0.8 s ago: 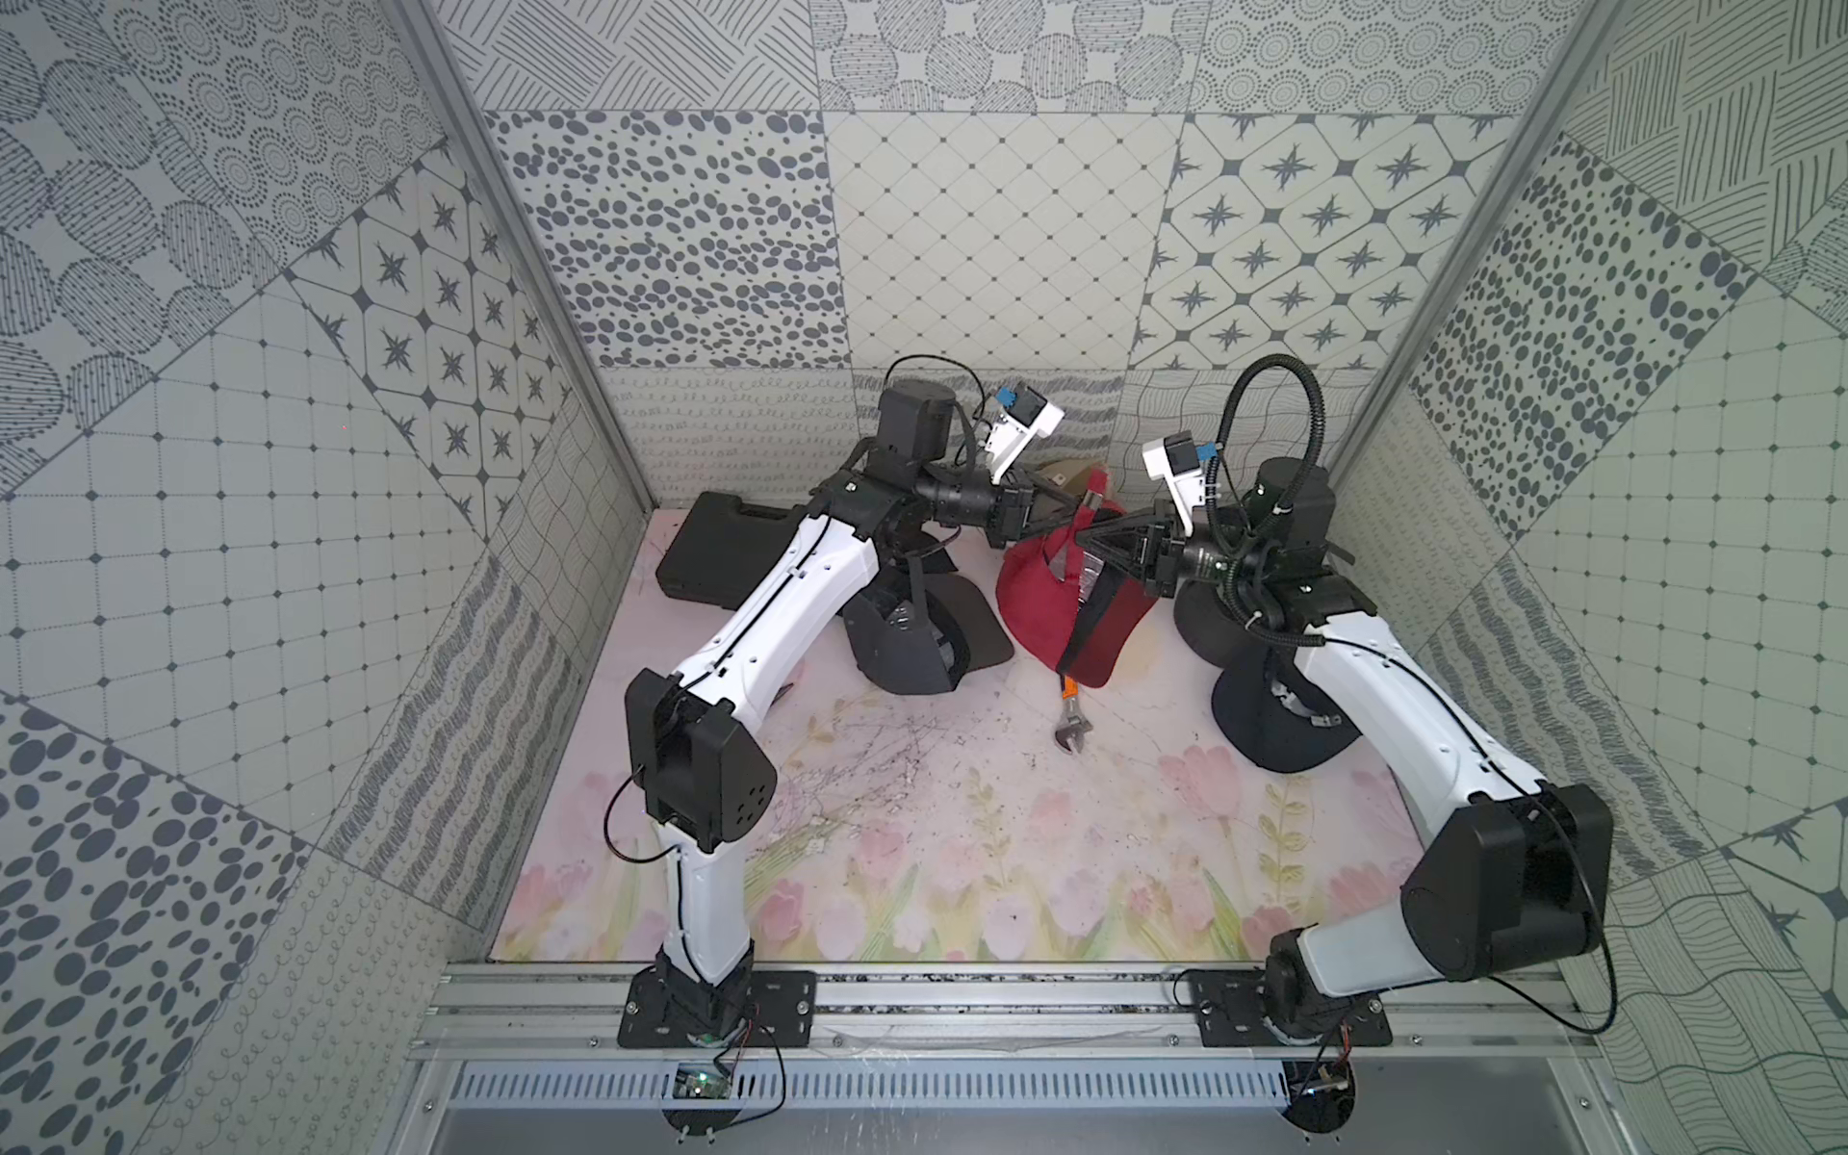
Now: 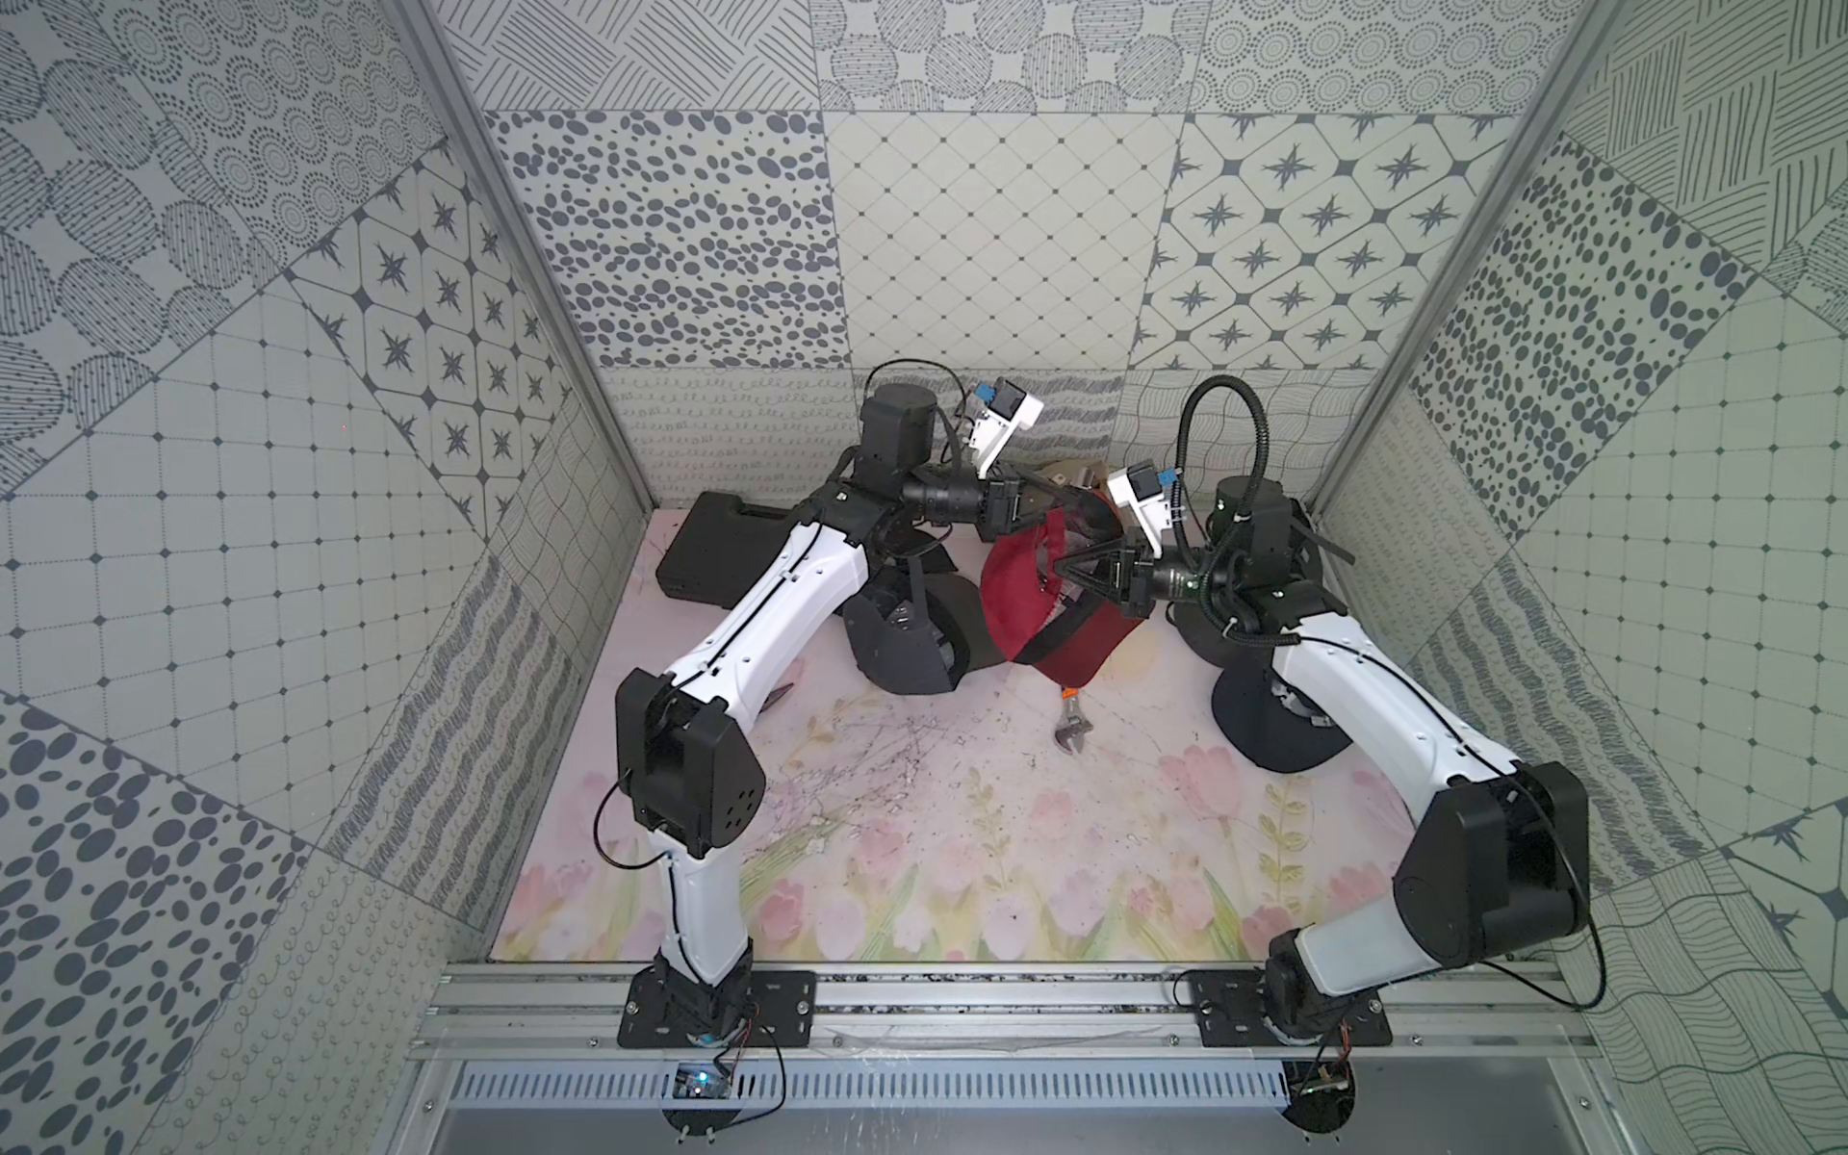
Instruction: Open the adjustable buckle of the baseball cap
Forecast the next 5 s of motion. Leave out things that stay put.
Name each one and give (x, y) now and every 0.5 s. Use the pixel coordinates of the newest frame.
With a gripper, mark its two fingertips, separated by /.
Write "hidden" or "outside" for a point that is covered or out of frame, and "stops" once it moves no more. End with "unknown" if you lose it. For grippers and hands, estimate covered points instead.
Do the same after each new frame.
red baseball cap: (1060, 595) (1048, 586) (1063, 580) (998, 585) (933, 589) (885, 599) (943, 678) (944, 740) (934, 768) stops
robot's left gripper: (1075, 501)/(1075, 501) (1070, 493)/(1070, 494) (1066, 486)/(1066, 486) (1047, 465)/(1047, 465) (934, 478)/(935, 479) (881, 509)/(882, 509) (944, 589)/(944, 590) (953, 664)/(954, 666) (891, 619)/(938, 645) (759, 617)/(830, 619) (720, 657)/(790, 650)
robot's right gripper: (1054, 568)/(1054, 567) (1053, 598)/(1056, 590) (1092, 622)/(1116, 597) (1125, 603)/(1161, 600) (1141, 594)/(1181, 593) (1139, 596)/(1179, 595) (1141, 596)/(1181, 594) (1143, 597)/(1181, 597) (1156, 602)/(1204, 607) (1215, 632)/(1274, 651) (1213, 645)/(1276, 654)

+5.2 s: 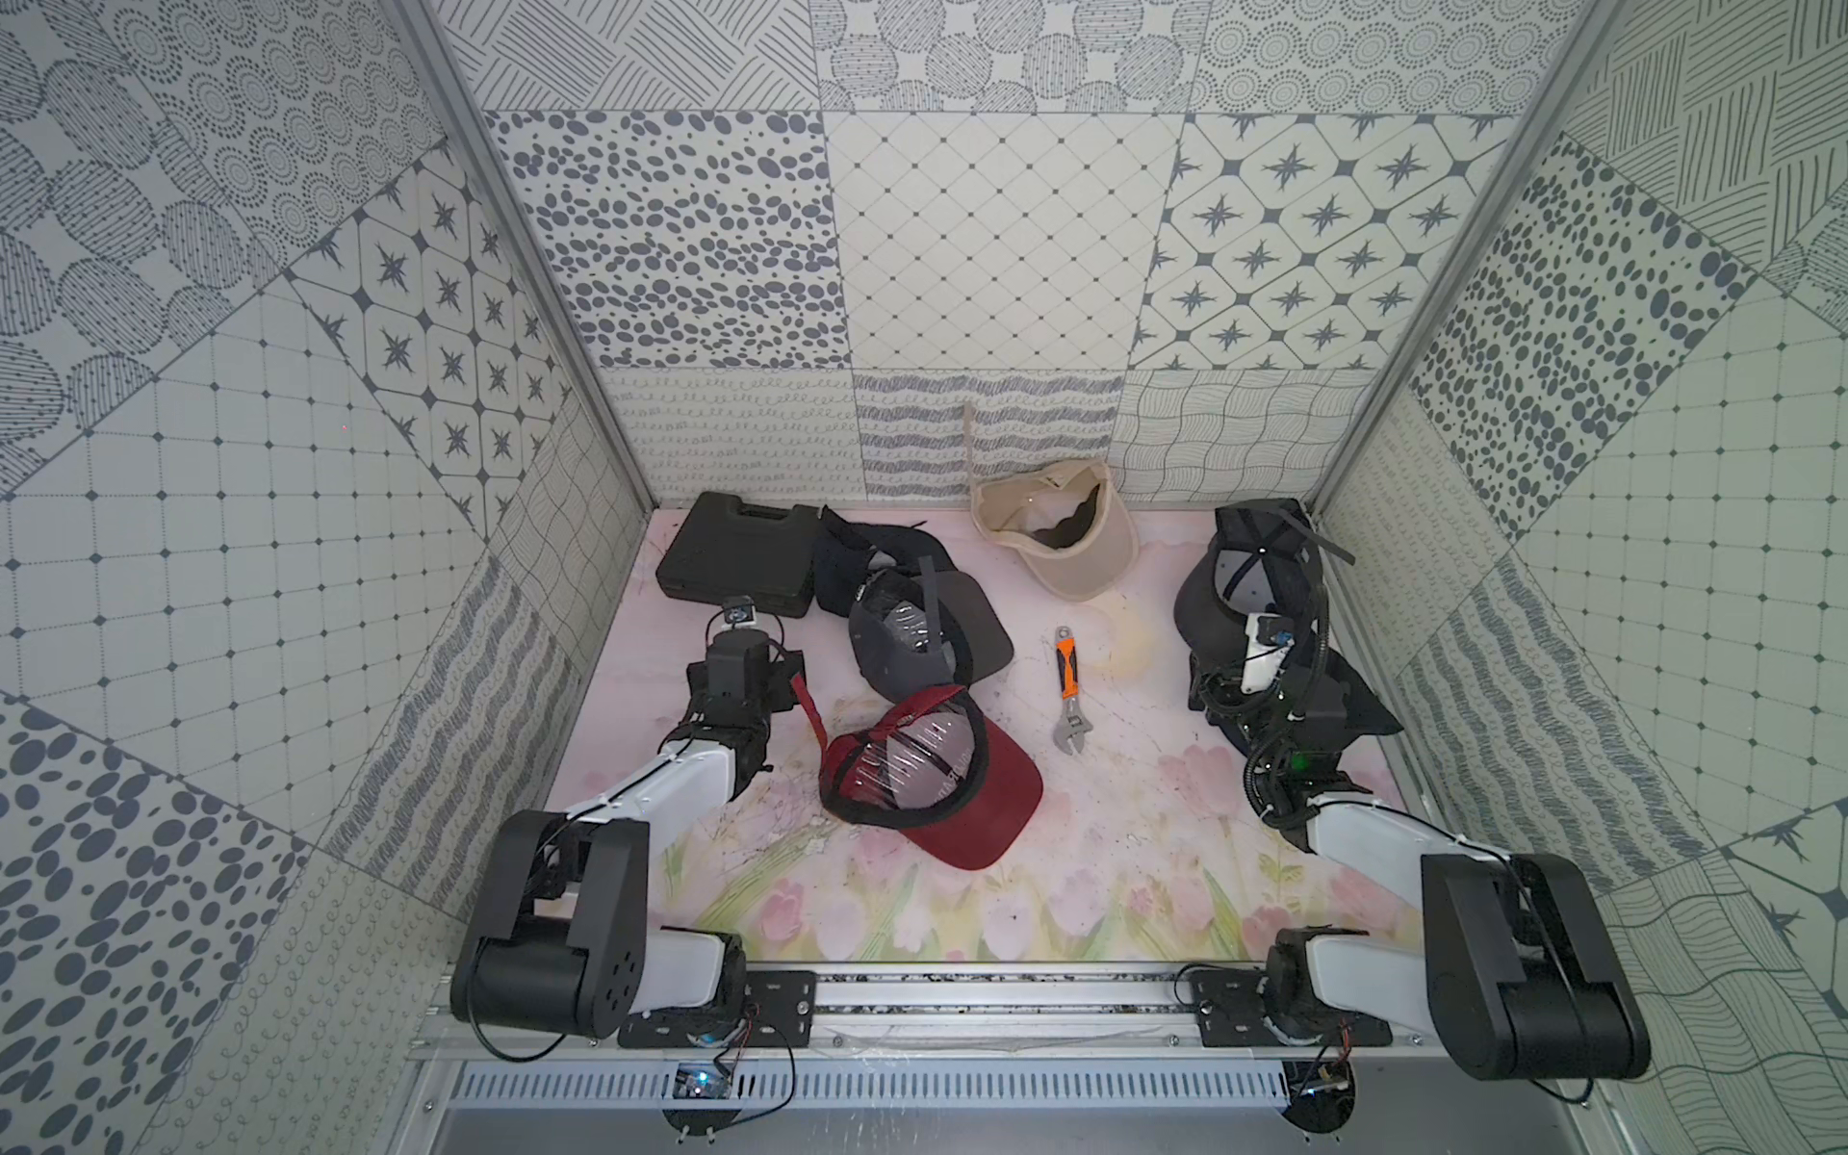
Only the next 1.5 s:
robot's left gripper: (715, 666)/(783, 658) (699, 701)/(765, 690) (711, 684)/(778, 676) (711, 679)/(778, 671)
robot's right gripper: (1191, 655)/(1253, 656) (1160, 675)/(1225, 669) (1172, 654)/(1238, 652) (1173, 655)/(1239, 653)

